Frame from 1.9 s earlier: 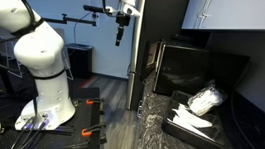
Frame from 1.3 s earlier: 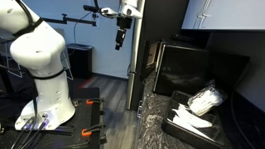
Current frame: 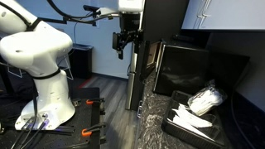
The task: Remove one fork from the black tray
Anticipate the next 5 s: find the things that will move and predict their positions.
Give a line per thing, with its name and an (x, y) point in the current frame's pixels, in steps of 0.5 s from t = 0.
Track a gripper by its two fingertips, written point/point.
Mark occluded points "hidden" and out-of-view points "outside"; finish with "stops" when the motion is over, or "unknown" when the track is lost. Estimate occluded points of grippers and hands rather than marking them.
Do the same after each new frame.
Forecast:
gripper: (122, 59)/(136, 53) (123, 59)/(137, 53) (132, 66)/(148, 59) (142, 80)/(160, 72) (143, 81)/(161, 73) (154, 97)/(172, 87) (166, 109)/(178, 100) (174, 114)/(187, 104) (175, 115)/(188, 105) (184, 122)/(192, 113) (186, 120)/(192, 111)

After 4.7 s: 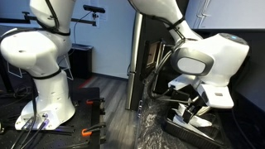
gripper: (186, 122)/(193, 115) (186, 119)/(191, 111) (190, 120)/(193, 114) (191, 120)/(193, 118) (192, 120)/(193, 117) (192, 120)/(193, 117) (192, 121)/(194, 117) (193, 120)/(194, 119) (194, 119)/(195, 118) (194, 112)/(194, 111) (192, 115)/(193, 114)

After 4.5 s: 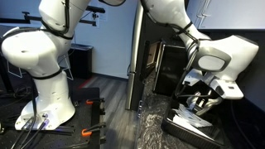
gripper: (194, 112)/(195, 111) (193, 114)/(193, 114) (189, 119)/(189, 119) (190, 121)/(191, 119) (192, 119)/(193, 118) (193, 119)/(193, 117) (193, 119)/(194, 116) (194, 118)/(195, 115) (194, 118)/(194, 115) stops

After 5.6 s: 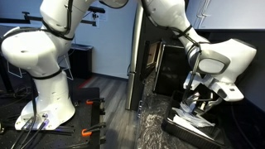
white plastic fork: (196, 116) (194, 113) (191, 106) (187, 113) (186, 127) hidden hidden hidden hidden hidden hidden
gripper: (194, 114)/(195, 113) (191, 112)/(191, 111) (190, 105)/(191, 104) (185, 110)/(186, 109) (185, 125)/(187, 124) (180, 146)/(183, 145) outside outside outside outside (182, 134)/(200, 127)

